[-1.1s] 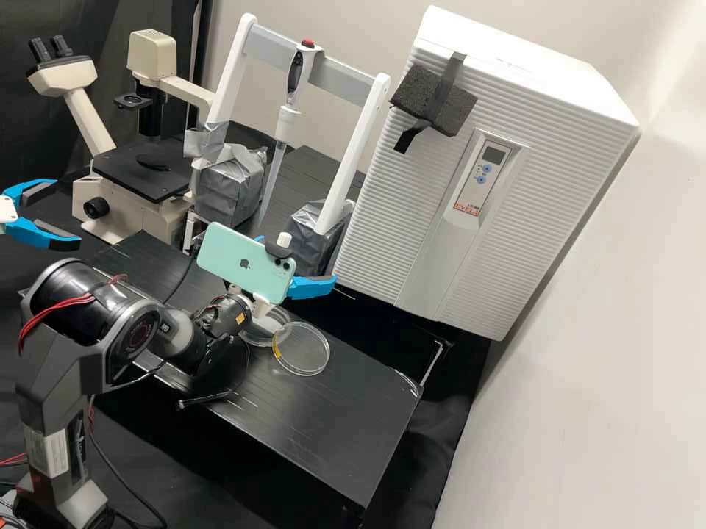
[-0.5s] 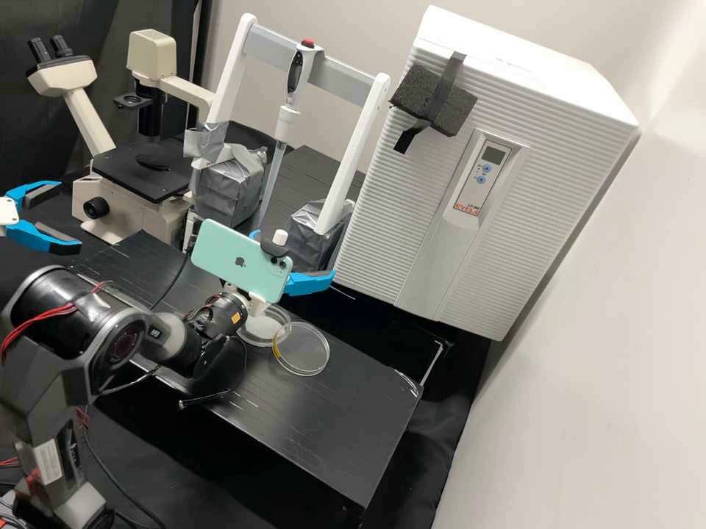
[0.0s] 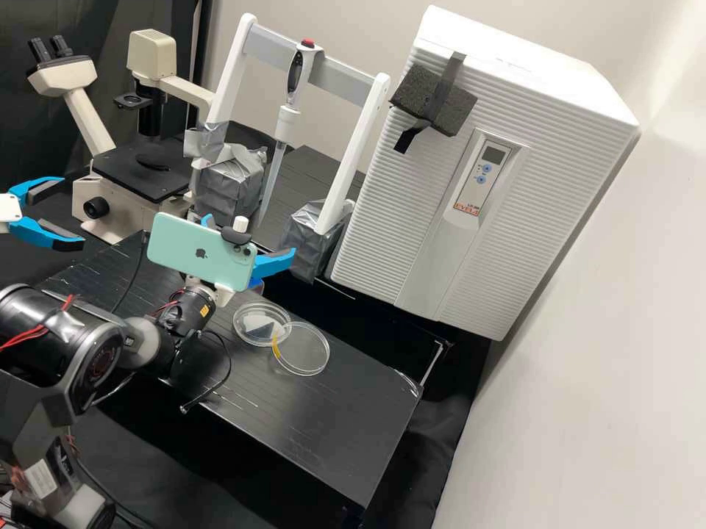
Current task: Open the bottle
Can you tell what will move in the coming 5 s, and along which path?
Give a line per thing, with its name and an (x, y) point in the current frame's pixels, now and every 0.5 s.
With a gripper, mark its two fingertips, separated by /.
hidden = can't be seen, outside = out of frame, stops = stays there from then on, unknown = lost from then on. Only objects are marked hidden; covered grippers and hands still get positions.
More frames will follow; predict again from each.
robot's left gripper: (75, 242)/(55, 185) (77, 240)/(57, 183) (78, 243)/(59, 185) (79, 243)/(60, 186) (80, 242)/(61, 185) (82, 241)/(62, 184) (85, 234)/(64, 177) (88, 232)/(66, 176) (87, 235)/(67, 178) (86, 238)/(65, 180) (81, 206)/(41, 154)
robot's right gripper: (295, 256)/(199, 216) (275, 266)/(179, 232) (265, 268)/(169, 236) (247, 257)/(222, 247) (249, 260)/(224, 250) (249, 259)/(224, 250) (254, 256)/(229, 247) (258, 260)/(234, 250) (254, 251)/(229, 241) (225, 274)/(198, 265) (247, 307)/(145, 272)

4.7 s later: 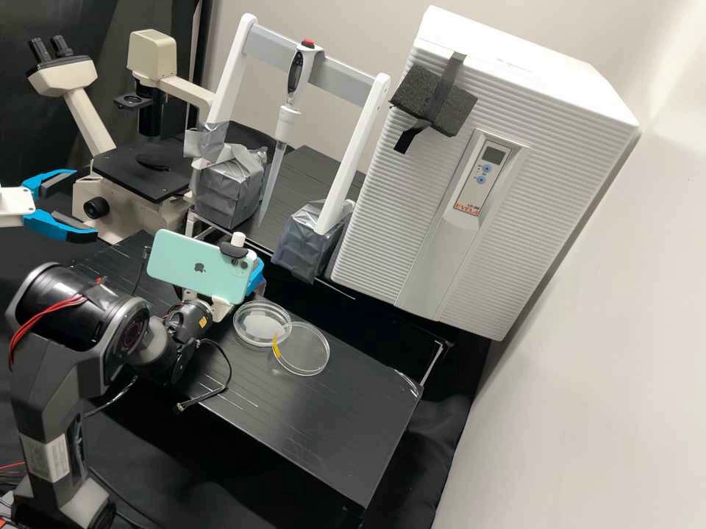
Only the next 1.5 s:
white bottle cap: (248, 259) (249, 259) (234, 263) (220, 266)
robot's right gripper: (256, 259)/(232, 250) (257, 255)/(232, 246) (242, 265)/(215, 255) (220, 289)/(193, 279)

